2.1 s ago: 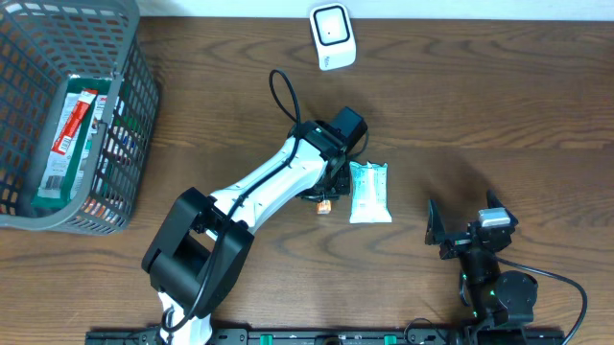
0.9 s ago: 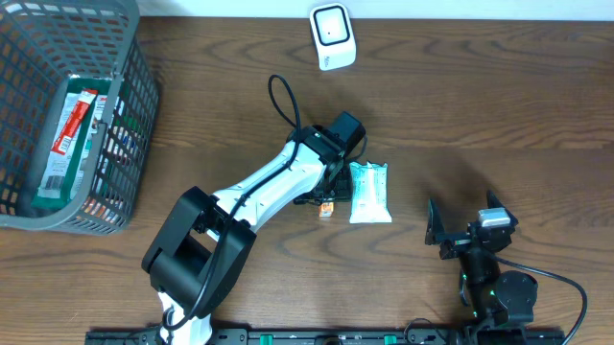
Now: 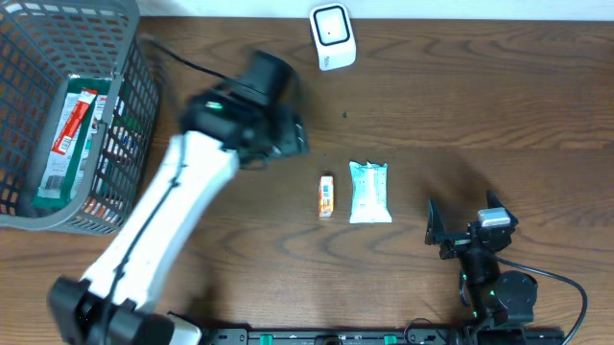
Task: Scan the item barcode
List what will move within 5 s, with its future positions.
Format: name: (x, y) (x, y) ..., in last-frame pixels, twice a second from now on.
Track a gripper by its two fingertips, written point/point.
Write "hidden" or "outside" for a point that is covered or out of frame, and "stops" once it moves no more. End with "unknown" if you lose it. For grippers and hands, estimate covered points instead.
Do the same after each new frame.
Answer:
small orange tissue pack: (101, 208) (101, 208) (101, 208) (101, 208) (101, 208) (101, 208) (101, 208) (102, 207) (108, 200) (116, 181) (115, 174)
robot's left gripper: (257, 144)/(296, 137) (123, 99)/(162, 76) (35, 107)/(66, 72) (37, 119)/(64, 84) (36, 144)/(62, 111) (59, 182)/(84, 152) (80, 205)/(102, 176) (81, 215)/(103, 187) (98, 213)/(114, 188) (112, 185)/(126, 159) (90, 178)/(110, 145)

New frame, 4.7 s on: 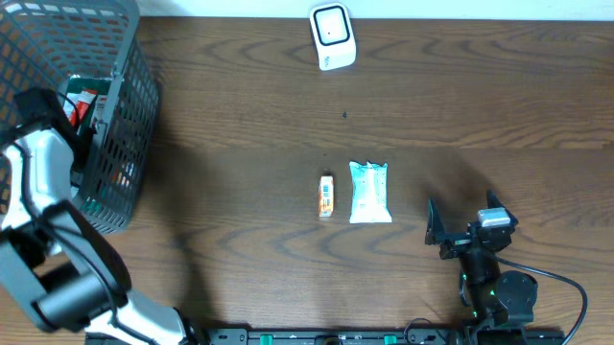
grey plastic basket: (75, 115) (75, 115) (75, 115) (75, 115) (75, 115) (76, 116) (78, 138) (78, 144) stops
small orange tissue pack: (117, 175) (113, 173) (115, 174) (114, 171) (117, 146) (119, 134) (76, 127) (48, 114) hidden hidden (264, 160)
green and white 3M pouch: (78, 145) (78, 145) (78, 145) (78, 145) (78, 145) (79, 145) (83, 169) (84, 174) hidden hidden (84, 174)
red stick sachet: (74, 122) (74, 122) (74, 122) (74, 122) (74, 122) (75, 122) (77, 147) (78, 153) hidden hidden (78, 153)
robot's left gripper: (106, 180)/(122, 152) (91, 187)/(111, 155) (109, 187)/(121, 169) (106, 178)/(118, 158) (112, 184)/(122, 165) (121, 164)/(123, 161) (80, 145)/(82, 142) (32, 124)/(35, 119) (87, 105)/(93, 102) (183, 129)/(188, 128) (251, 160)/(255, 160)

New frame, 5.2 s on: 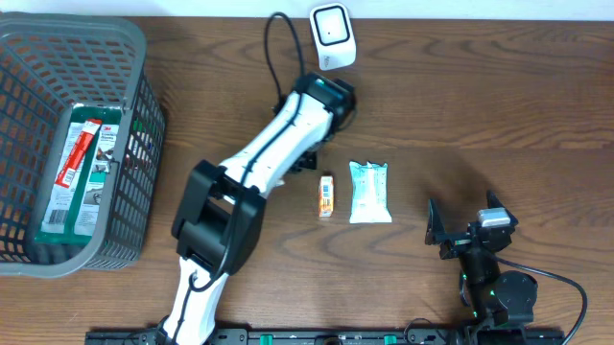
small orange tissue pack: (277, 167) hidden (270, 177) (261, 176) (260, 176) (260, 176) (260, 176) (252, 166) (249, 161) (250, 169) (252, 176)
robot's left gripper: (267, 165)/(271, 165) (272, 169)/(276, 170) (263, 174)/(275, 178) (258, 173)/(271, 177) (228, 152)/(250, 151) (241, 171)/(258, 171) (244, 176)/(260, 177) (248, 178)/(249, 178) (236, 162)/(238, 162) (248, 175)/(250, 176) (258, 177)/(260, 178)

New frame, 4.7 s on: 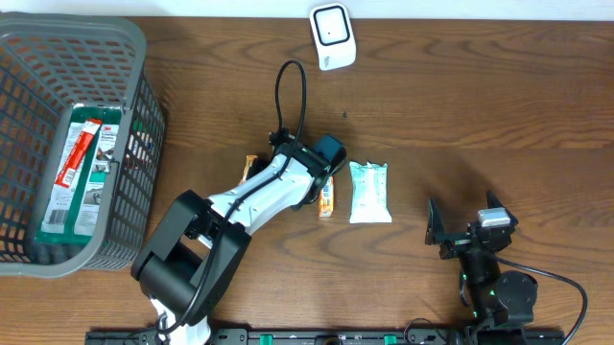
small orange tissue pack: (249, 174) (253, 177) (258, 180) (262, 182) (268, 184) stops
robot's left gripper: (249, 176)/(250, 177) (257, 178)/(258, 179) (256, 181)/(257, 182) (263, 184)/(265, 184) (265, 185)/(273, 188) (269, 179)/(281, 183) (236, 115)/(272, 116) (21, 96)/(54, 67) (32, 135)/(68, 112) (68, 139)/(110, 131) (73, 137)/(119, 134)

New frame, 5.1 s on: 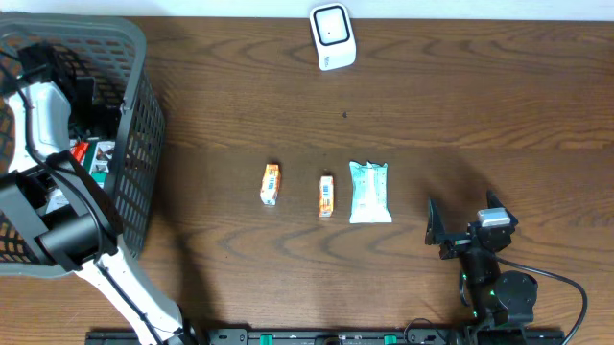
red stick sachet: (78, 153) (78, 153) (84, 153) (87, 153) (89, 153) (94, 151) (97, 153) (98, 154) (98, 154) (100, 155) hidden
robot's left gripper: (71, 140)/(116, 138) (76, 148)/(120, 146) (81, 146)/(116, 145) (83, 144)/(115, 142) (75, 147)/(118, 142) (76, 163)/(121, 157) (87, 159)/(118, 155) (77, 160)/(121, 153) (79, 163)/(124, 157) (87, 168)/(130, 160) (99, 158)/(111, 155)

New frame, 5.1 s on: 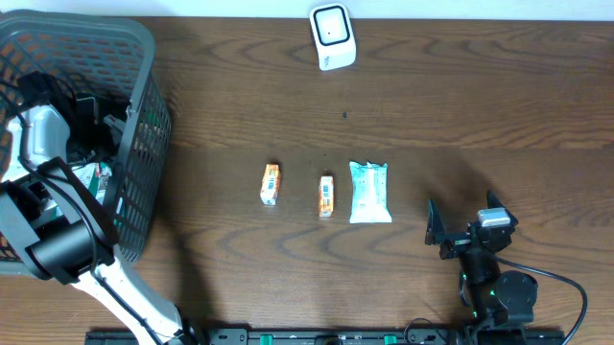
green and white 3M pouch: (85, 168) (51, 125) (58, 98) (194, 124) (235, 144) (234, 152) (231, 157) (222, 164) (216, 168) stops
red stick sachet: hidden hidden hidden (173, 97) (233, 117) (238, 126) (237, 130) (234, 134) (240, 145) stops
robot's left gripper: (103, 157)/(106, 156) (54, 118)/(59, 117) (32, 78)/(40, 76) (203, 116)/(210, 117) (231, 125)/(237, 125) (235, 139)/(240, 139) (231, 145)/(235, 145) (219, 147)/(242, 148) (210, 132)/(239, 133) (59, 63)/(102, 45) (42, 119)/(82, 99)

